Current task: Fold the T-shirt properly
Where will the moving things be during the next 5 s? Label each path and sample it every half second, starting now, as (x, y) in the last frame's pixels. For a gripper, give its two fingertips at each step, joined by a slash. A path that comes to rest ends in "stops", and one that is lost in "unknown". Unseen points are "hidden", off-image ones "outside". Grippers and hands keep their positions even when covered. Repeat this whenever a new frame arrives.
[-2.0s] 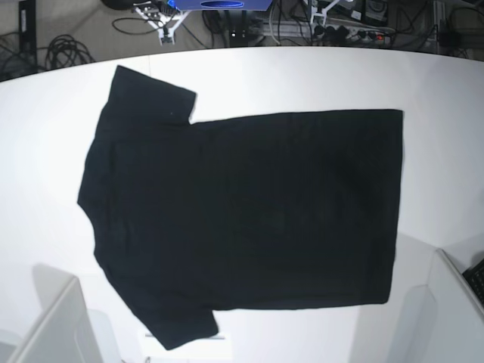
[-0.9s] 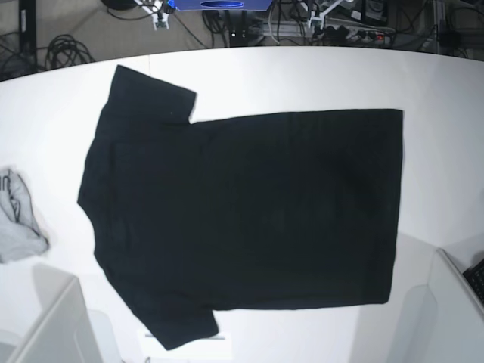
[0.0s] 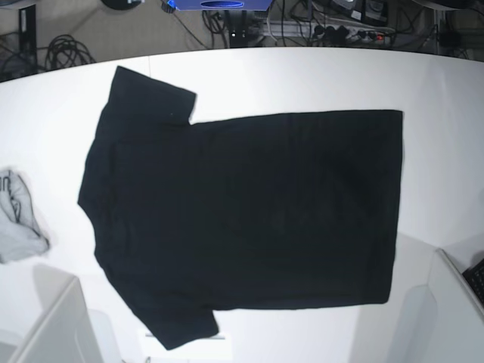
black T-shirt: (233, 209) (233, 209) (233, 209) (233, 209) (233, 209) (233, 209) (233, 209) (238, 200) (245, 188) (248, 183) (248, 193)
robot's left gripper: outside outside (384, 33)/(384, 33) (387, 79)/(387, 79) (436, 93)/(405, 100) (442, 103)/(414, 113) (415, 109)/(390, 122) (383, 128)/(376, 131) (393, 113)/(393, 113) (406, 110)/(406, 110) (403, 127)/(403, 127)
robot's right gripper: outside (120, 4)/(120, 4) (93, 74)/(93, 74) (101, 125)/(82, 113) (110, 124)/(93, 111) (129, 116)/(124, 113) (127, 113)/(127, 112) (128, 112)/(127, 111) (125, 99)/(124, 99) (124, 97)/(124, 97) (128, 133)/(128, 133)

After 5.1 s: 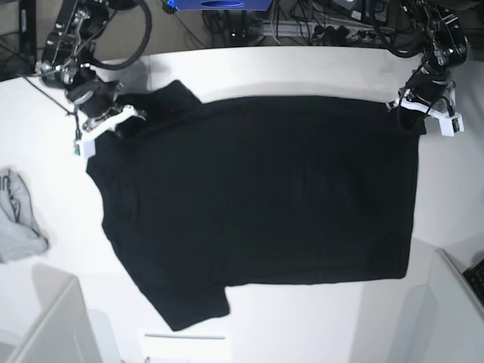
black T-shirt: (248, 195) (250, 209) (251, 216) (252, 218) (252, 219) (252, 219) stops
robot's left gripper: (406, 130)/(405, 130) (406, 155)/(406, 155) (408, 162)/(408, 162) (409, 168)/(409, 168) (404, 177)/(404, 178) (418, 168)/(396, 188) (444, 130)/(422, 156) (431, 119)/(422, 129) (423, 121)/(423, 121) (427, 127)/(413, 149) (420, 148)/(408, 171)
robot's right gripper: (129, 140)/(128, 140) (131, 171)/(130, 171) (129, 194)/(129, 193) (142, 213)/(141, 213) (142, 215)/(142, 215) (129, 218)/(116, 209) (101, 172)/(91, 154) (108, 166)/(99, 145) (102, 177)/(94, 156) (107, 169)/(105, 165) (110, 168)/(109, 166)

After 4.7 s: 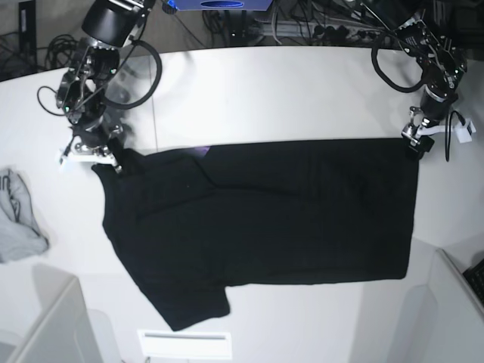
black T-shirt: (253, 219) (257, 216) (260, 209) (262, 184) (263, 159) (264, 144) stops
robot's left gripper: (426, 136)/(412, 158) (416, 151)/(410, 162) (422, 139)/(422, 140) (429, 107)/(428, 109) (430, 85)/(429, 86) (431, 78)/(430, 80) (446, 71)/(427, 91) outside/(470, 130) (464, 157)/(438, 174) (449, 181)/(419, 194) (454, 176)/(424, 190)
robot's right gripper: (110, 168)/(109, 166) (110, 168)/(109, 166) (109, 160)/(108, 159) (105, 119)/(104, 118) (106, 89)/(105, 87) (106, 82)/(105, 81) (105, 90)/(92, 76) (83, 148)/(73, 135) (100, 209)/(92, 199) (134, 237)/(124, 229) (140, 268)/(124, 255)

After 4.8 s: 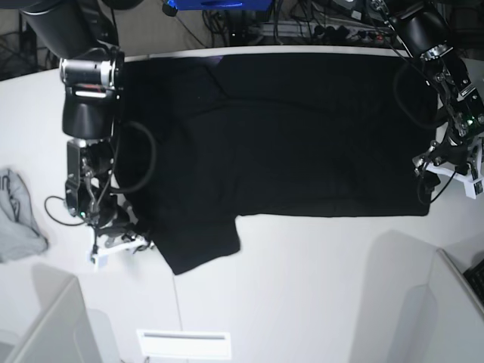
black T-shirt: (264, 144) (264, 144) (264, 144) (264, 144) (264, 144) (264, 144) (264, 144) (264, 142) (264, 139) (266, 134) (267, 123)
robot's left gripper: (453, 178)/(423, 192) (456, 173)/(427, 186) (464, 169)/(436, 184) (462, 169)/(435, 184) (457, 193)/(429, 208) (436, 205)/(410, 220) (433, 209)/(412, 221) (417, 211)/(416, 212) (430, 209)/(429, 209) (445, 198)/(443, 199) (438, 175)/(437, 175)
robot's right gripper: (143, 251)/(132, 243) (159, 268)/(137, 258) (173, 256)/(153, 250) (172, 251)/(166, 249) (168, 249)/(168, 249) (169, 250)/(168, 249) (170, 249)/(169, 249) (165, 247)/(164, 247) (153, 248)/(153, 248) (139, 227)/(138, 227) (133, 204)/(132, 204)

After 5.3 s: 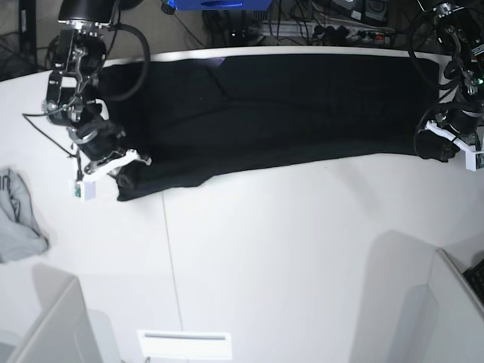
black T-shirt: (267, 116) (266, 113) (266, 107) (266, 105) (266, 103) (266, 102) (266, 101) (266, 104) (266, 116) (266, 129) (266, 135)
robot's left gripper: (442, 158)/(441, 158) (442, 147)/(441, 147) (444, 134)/(442, 134) (441, 124)/(440, 124) (434, 105)/(433, 105) (429, 104)/(427, 104) (462, 113)/(440, 116) (423, 103)/(423, 103) (421, 143)/(421, 143) (435, 150)/(435, 150) (466, 125)/(439, 138)
robot's right gripper: (130, 191)/(129, 190) (131, 165)/(130, 165) (135, 138)/(134, 138) (124, 115)/(123, 114) (127, 105)/(126, 105) (131, 96)/(130, 96) (122, 107)/(113, 102) (130, 115)/(130, 115) (131, 145)/(131, 145) (127, 152)/(127, 152) (128, 147)/(127, 147)

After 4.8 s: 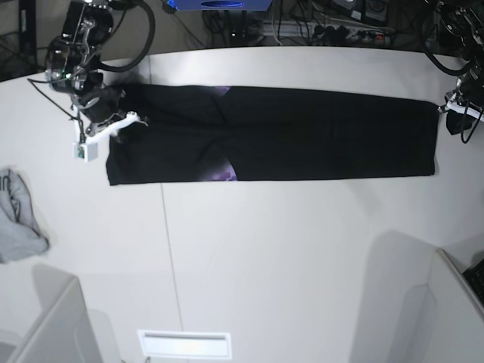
black T-shirt: (266, 135) (266, 135) (268, 135) (281, 136) (285, 136) (274, 135) (261, 135) (256, 135) (253, 135) stops
robot's left gripper: (458, 132)/(450, 134) (446, 138)/(422, 146) (430, 137)/(417, 143) (434, 142)/(432, 143) (440, 152)/(437, 152) (407, 149)/(405, 149) (359, 144)/(357, 144) (311, 148)/(308, 148) (302, 146)/(299, 146) (296, 144)/(292, 144) (270, 142)/(248, 136)
robot's right gripper: (128, 147)/(127, 147) (129, 141)/(129, 141) (128, 144)/(128, 144) (138, 141)/(138, 141) stops

